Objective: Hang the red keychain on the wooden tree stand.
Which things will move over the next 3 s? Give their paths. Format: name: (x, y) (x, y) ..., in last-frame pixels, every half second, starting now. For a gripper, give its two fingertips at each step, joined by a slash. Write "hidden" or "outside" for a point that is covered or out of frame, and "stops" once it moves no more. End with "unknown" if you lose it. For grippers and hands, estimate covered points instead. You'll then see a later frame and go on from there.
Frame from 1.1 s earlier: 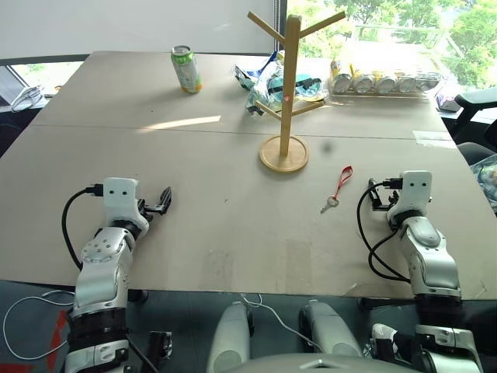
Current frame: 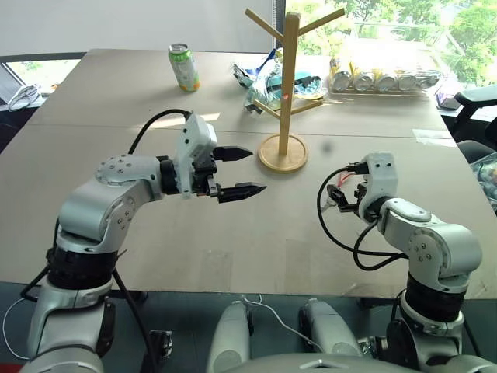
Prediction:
key with red loop keychain: (337, 190) (337, 190) (337, 191) (332, 186) (318, 141) (300, 126) (293, 122)
left gripper: (253, 153)/(267, 186) (253, 152)/(266, 186) (252, 152)/(265, 185) (250, 151)/(263, 183) (218, 121)/(241, 145) (209, 116)/(235, 138) (203, 113)/(231, 136)
right gripper: (328, 185)/(366, 186) (324, 185)/(357, 186) (338, 182)/(343, 183) (334, 181)/(339, 179) (319, 139)/(323, 135) (303, 120)/(308, 115) (297, 116)/(301, 111)

